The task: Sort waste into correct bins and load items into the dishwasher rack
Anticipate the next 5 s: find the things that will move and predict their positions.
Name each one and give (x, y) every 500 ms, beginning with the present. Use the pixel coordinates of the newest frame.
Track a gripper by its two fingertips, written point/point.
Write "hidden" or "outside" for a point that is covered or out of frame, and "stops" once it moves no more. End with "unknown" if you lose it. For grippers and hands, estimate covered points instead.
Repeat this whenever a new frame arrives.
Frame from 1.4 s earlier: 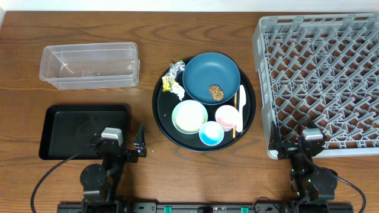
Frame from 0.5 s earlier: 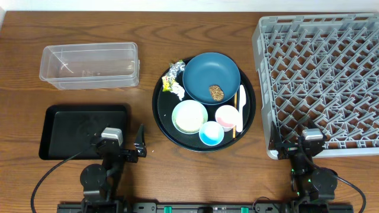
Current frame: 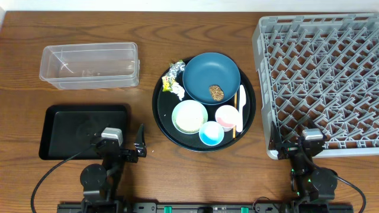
left gripper: (95, 125)/(142, 125) (114, 129)/(151, 133) (134, 132)/(161, 141) (153, 135)/(171, 149) (132, 132)/(158, 140) (111, 128)/(146, 131) (92, 125)/(131, 121) (97, 123)/(137, 121) (141, 110)/(160, 130) (162, 99)/(177, 123) (176, 89)/(193, 111)

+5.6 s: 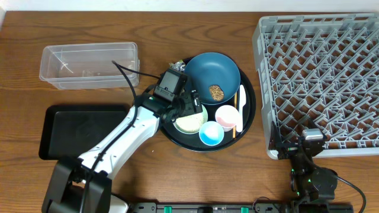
light blue cup: (211, 133) (211, 133) (211, 133) (211, 133) (211, 133) (211, 133) (211, 133) (211, 134) (207, 133) (202, 132) (201, 132)
yellow foil wrapper: (172, 75) (172, 75) (172, 75) (172, 75) (172, 75) (172, 75) (172, 75) (172, 75) (176, 72) (181, 68) (181, 67)
left gripper: (181, 84)/(198, 101) (174, 87)/(188, 108) (170, 92)/(180, 120) (180, 89)/(192, 116) (200, 80)/(215, 101) (219, 78)/(236, 93) (223, 83)/(240, 97) (225, 88)/(242, 102) (226, 89)/(242, 102) (226, 90)/(241, 102) (228, 91)/(237, 98)

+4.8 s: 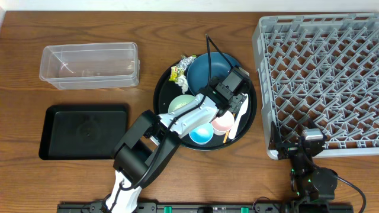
dark blue plate: (215, 78) (212, 76) (207, 75) (205, 75) (204, 76) (199, 77) (187, 72) (174, 67) (153, 65) (103, 79) (96, 103)
brown food scrap: hidden hidden (207, 88) hidden hidden (191, 88) (175, 84) (159, 79) (147, 75) hidden hidden
green bowl of rice: (185, 111) (186, 112) (187, 114) (188, 115) (188, 117) stops
light blue cup: (201, 132) (203, 132) (205, 133) (207, 133) (209, 133) stops
yellow foil wrapper: (182, 67) (180, 68) (175, 70) (173, 72) (171, 73) (171, 75) hidden hidden hidden (172, 75) (172, 75)
left gripper: (227, 91)/(238, 99) (229, 91)/(235, 96) (228, 89)/(231, 92) (227, 88)/(230, 91) (227, 87)/(230, 90) (223, 87)/(226, 90) (212, 84)/(215, 87) (200, 81)/(203, 84) (177, 79)/(180, 83) (119, 86)/(122, 90) (109, 90)/(112, 93)

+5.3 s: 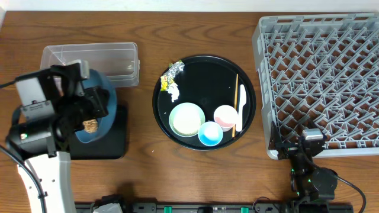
dark blue plate: (94, 106) (94, 109) (89, 106) (83, 105) (89, 106) (102, 106) (115, 106) (125, 122) (132, 130) (146, 114) (155, 102)
left gripper: (104, 91)/(108, 95) (93, 96)/(97, 97) (81, 93)/(84, 95) (70, 93)/(74, 95) (76, 94)/(79, 96) (92, 96)/(95, 98) (107, 98)/(111, 99) (128, 113)/(132, 115) (144, 127)/(148, 130) (156, 124)/(160, 127) (160, 120)/(163, 123)

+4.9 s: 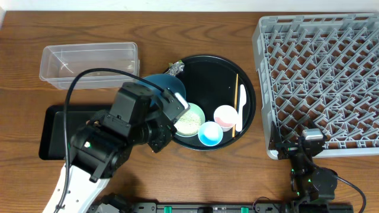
dark blue plate: (155, 102) (156, 102) (155, 102) (158, 102) (162, 101) (165, 101) (165, 100) (164, 100) (170, 87) (186, 69) (237, 53)
left gripper: (160, 120)/(163, 122) (160, 122)/(163, 124) (161, 121)/(165, 123) (164, 120)/(167, 123) (166, 120)/(170, 122) (168, 120)/(172, 122) (166, 118)/(176, 126) (164, 116)/(180, 129) (161, 112)/(189, 135) (161, 115)/(191, 137) (147, 128)/(178, 151)
right gripper: (273, 122)/(312, 121) (258, 130)/(278, 122) (256, 129)/(271, 124) (233, 117)/(240, 112) (211, 104)/(209, 99) (192, 96)/(183, 92) (191, 99)/(185, 95) (192, 100)/(189, 97) (199, 93)/(197, 91) (214, 77)/(212, 75) (264, 64)/(262, 62)

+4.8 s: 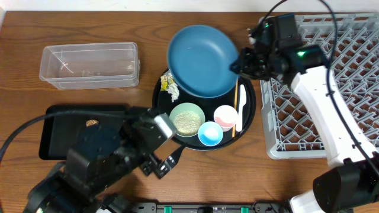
dark blue plate: (203, 61) (289, 41) (368, 56) hidden hidden hidden (368, 61) (371, 65) (370, 67) (368, 61) (339, 36)
left gripper: (153, 123)/(184, 146) (137, 136)/(170, 160) (134, 140)/(167, 164) (130, 144)/(163, 170) stops
right gripper: (232, 70)/(230, 67) (312, 56)/(310, 53) (358, 58)/(355, 54) outside outside outside (367, 49)/(371, 44) (358, 57)/(361, 53) (351, 62)/(353, 59) (352, 52)/(351, 48) (334, 27)/(331, 24)

